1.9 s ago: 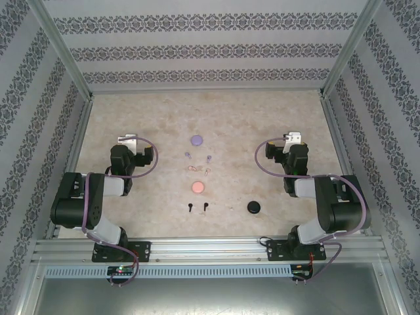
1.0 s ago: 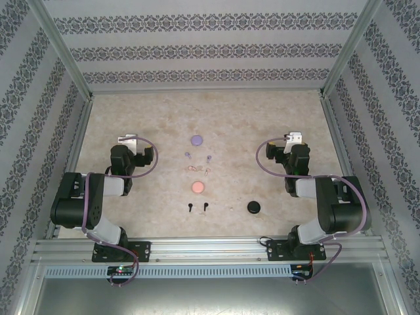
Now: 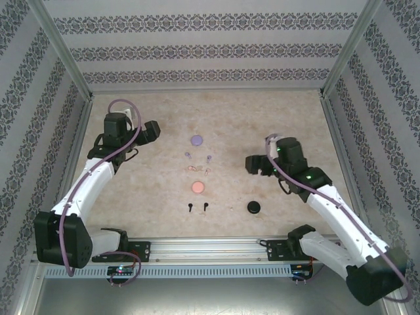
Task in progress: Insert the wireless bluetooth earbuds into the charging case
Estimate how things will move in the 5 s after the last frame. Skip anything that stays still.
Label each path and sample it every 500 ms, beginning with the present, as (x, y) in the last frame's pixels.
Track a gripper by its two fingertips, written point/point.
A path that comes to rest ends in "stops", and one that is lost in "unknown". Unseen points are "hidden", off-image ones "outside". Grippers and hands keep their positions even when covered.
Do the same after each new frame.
black round charging case: (254, 207) (254, 207) (254, 207) (254, 207) (253, 208) (252, 209) (249, 203) (243, 189) (240, 171) (226, 143) (220, 139)
robot's left gripper: (135, 133)/(156, 127) (155, 137)/(175, 133) (161, 136)/(181, 133) (161, 134)/(181, 130) (163, 133)/(182, 129) (164, 134)/(183, 130) (163, 134)/(183, 130) (165, 134)/(184, 130) (172, 154)/(191, 149) (193, 153)/(208, 154) (204, 147)/(215, 149)
robot's right gripper: (249, 160)/(270, 159) (248, 195)/(269, 191) (244, 205)/(263, 199) (244, 208)/(260, 203) (245, 209)/(260, 205) (246, 210)/(257, 207) (244, 204)/(254, 202) (238, 188)/(248, 189) (236, 169)/(245, 174) (225, 139)/(229, 147) (217, 133)/(221, 141)

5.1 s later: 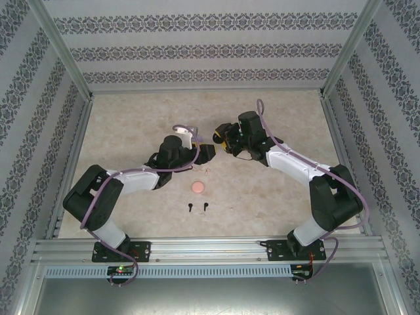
black round charging case: (219, 138) (216, 136) (216, 137) (217, 137) (221, 138) (226, 140) (230, 143) (232, 148) (226, 150) stops
robot's left gripper: (205, 145)/(216, 147) (210, 140)/(218, 141) (213, 137)/(219, 138) (216, 136)/(219, 137) (217, 136)/(219, 137) (224, 139)/(226, 140) (229, 142)/(230, 143) (230, 148)/(232, 149) (225, 149)/(227, 150) stops
robot's right gripper: (217, 132)/(221, 141) (215, 131)/(218, 140) (215, 132)/(218, 141) (215, 131)/(218, 140) (216, 127)/(220, 141) (240, 127)/(245, 141) (238, 140)/(242, 155) (251, 130)/(257, 139) (237, 144)/(243, 143) (230, 151)/(234, 150) (236, 149)/(241, 148)

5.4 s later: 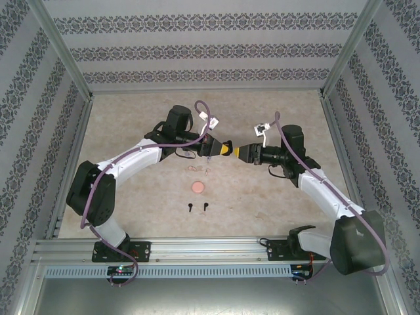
black round charging case: (226, 148) (226, 148) (226, 147) (226, 146) (223, 145) (219, 144) (216, 143) (214, 143) (214, 143) (202, 135) (187, 129)
robot's left gripper: (225, 148)/(227, 149) (226, 148)/(227, 149) (226, 148)/(227, 149) (225, 146)/(228, 148) (213, 129)/(222, 138) (208, 136)/(215, 143) (211, 142)/(215, 146) (212, 146)/(215, 148) (213, 147)/(214, 148) (202, 138)/(203, 139) (188, 133)/(190, 135)
robot's right gripper: (234, 151)/(238, 151) (231, 153)/(234, 153) (230, 149)/(232, 149) (230, 148)/(230, 148) (231, 143)/(231, 143) (225, 144)/(225, 144) (219, 142)/(219, 141) (218, 143)/(218, 142) (217, 144)/(220, 141) (237, 138)/(259, 132) (252, 132)/(277, 135)

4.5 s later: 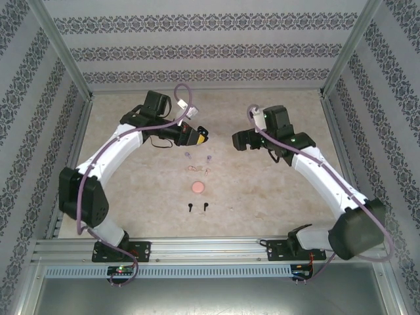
black round charging case: (202, 135) (187, 129) (173, 129) (160, 130) (149, 130) (148, 130) (147, 129) (146, 130) (148, 130) (155, 133) (172, 131)
robot's left gripper: (202, 138)/(203, 139) (188, 133)/(190, 135) (164, 129)/(167, 130) (159, 134)/(161, 135) (152, 133)/(155, 133) (150, 132)/(153, 132) (150, 132)/(153, 133) (150, 133)/(152, 133) (151, 134)/(154, 134) (157, 133)/(160, 133) (179, 140)/(181, 142)
robot's right gripper: (236, 138)/(258, 132) (253, 132)/(278, 134) (204, 175)/(223, 175) (188, 197)/(200, 197) (186, 202)/(196, 202) (187, 204)/(196, 204) (185, 205)/(193, 205) (188, 205)/(193, 205) (190, 203)/(194, 203) (205, 171)/(208, 172) (221, 133)/(225, 133)

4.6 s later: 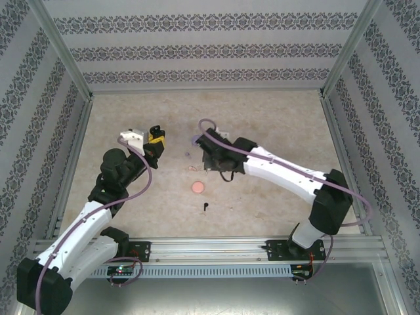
black round charging case: (157, 133) (176, 130) (196, 127) (208, 125) (210, 126) (210, 127) (211, 127) (211, 127) hidden hidden (194, 119)
robot's left gripper: (159, 136)/(162, 137) (184, 141)/(187, 143) (204, 130)/(206, 133) (212, 128)/(214, 131) (212, 128)/(214, 131) (214, 128)/(216, 131) (214, 129)/(216, 132) (215, 129)/(217, 132) (214, 129)/(216, 132) (214, 127)/(216, 130) (203, 124)/(206, 127)
robot's right gripper: (211, 162)/(214, 162) (221, 127)/(224, 127) (221, 116)/(225, 115) (216, 120)/(220, 120) (212, 122)/(216, 122) (212, 121)/(216, 121) (212, 123)/(216, 122) (210, 127)/(213, 125) (202, 130)/(214, 125) (214, 113)/(233, 113) (226, 152)/(244, 158)

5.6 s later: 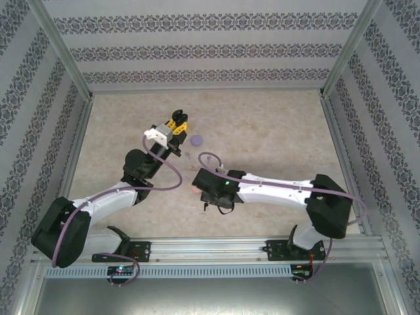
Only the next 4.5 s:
black round charging case: (179, 118) (173, 117) (171, 117) (171, 117) (172, 117) (172, 117) (177, 118) (187, 120) (201, 123) (207, 125)
robot's left gripper: (181, 120)/(185, 122) (174, 119)/(177, 121) (173, 119)/(177, 121) (174, 119)/(177, 121) (174, 120)/(177, 121) (175, 120)/(178, 122) (176, 121)/(179, 123) (188, 122)/(191, 125) (204, 127)/(206, 129) (210, 129)/(211, 132)
robot's right gripper: (208, 196)/(221, 199) (202, 199)/(212, 202) (203, 202)/(211, 205) (204, 203)/(211, 205) (207, 204)/(211, 205) (205, 202)/(209, 203) (216, 173)/(220, 174) (225, 120)/(230, 121) (218, 109)/(223, 109) (214, 114)/(218, 114)

